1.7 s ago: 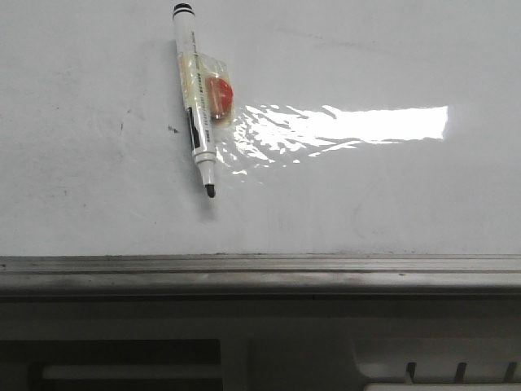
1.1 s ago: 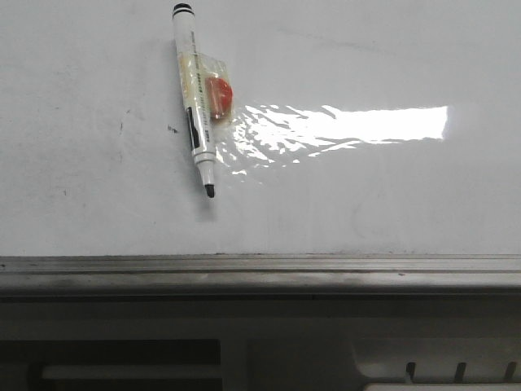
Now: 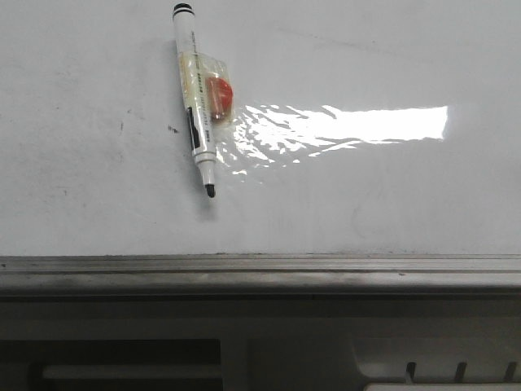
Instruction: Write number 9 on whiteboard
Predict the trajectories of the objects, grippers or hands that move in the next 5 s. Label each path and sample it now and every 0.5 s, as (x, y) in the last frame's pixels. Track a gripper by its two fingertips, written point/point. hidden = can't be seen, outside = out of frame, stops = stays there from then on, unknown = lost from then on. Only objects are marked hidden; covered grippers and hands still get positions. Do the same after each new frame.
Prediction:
white marker with taped red magnet: (197, 99) (197, 99) (197, 99) (197, 99) (197, 99) (197, 99) (194, 99) (217, 92) (302, 86) (373, 75) (390, 60)
left gripper: outside outside (67, 29)/(23, 94) (145, 79)/(90, 128) (197, 125)/(145, 157) (210, 128)/(166, 154) (219, 150)/(190, 170) (217, 185)/(195, 180) (255, 248)/(229, 212) (298, 286)/(266, 231) (322, 279)/(287, 223)

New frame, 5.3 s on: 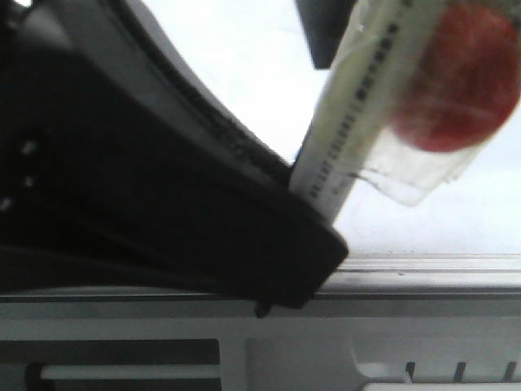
white marker with taped red magnet: (392, 57) (397, 114) hidden hidden (467, 10) (386, 10) (370, 22) (368, 41) (381, 32) (383, 19) (418, 126)
left gripper: (324, 277)/(290, 222) (322, 208)/(281, 179) outside outside outside outside outside outside outside outside outside
right gripper: (342, 0)/(313, 45) (334, 37)/(346, 53) (509, 4)/(519, 16) outside outside outside outside (335, 5)/(353, 8) (348, 0)/(366, 0) outside (364, 99)/(387, 98)

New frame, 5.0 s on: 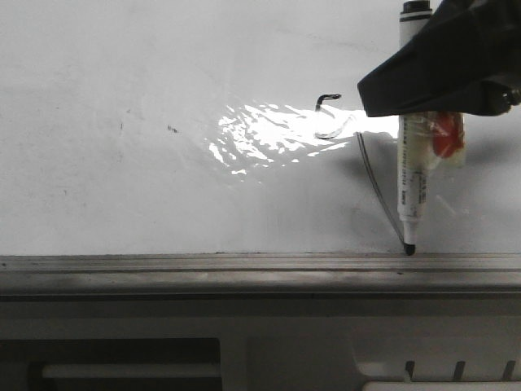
white marker with taped red magnet: (418, 126) (394, 20) (399, 33) (316, 29) (285, 53) (281, 53) (265, 57) (188, 74) (196, 94) (209, 100) (219, 106)
left gripper: outside outside (246, 130)/(195, 122) (406, 220)/(331, 189) (431, 186)/(358, 175) (422, 187)/(352, 175) (411, 194)/(342, 179) (263, 152)/(231, 160) (254, 147)/(230, 162) (253, 155)/(227, 167) (262, 148)/(226, 164)

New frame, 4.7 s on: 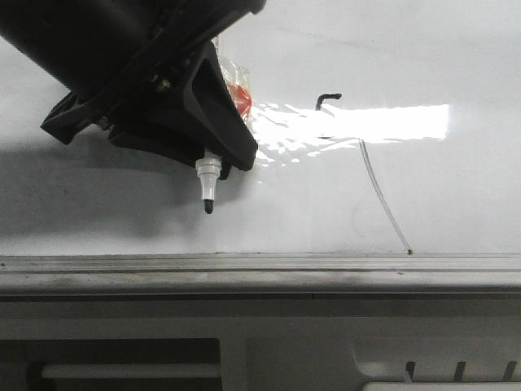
white marker with taped red magnet: (214, 103) (222, 108) (230, 112) (238, 117) stops
left gripper: (253, 158)/(226, 169) (268, 141)/(226, 161) (283, 123)/(226, 152) (298, 106)/(226, 143) (179, 52)/(121, 87) (85, 8)/(36, 42) outside outside outside outside outside

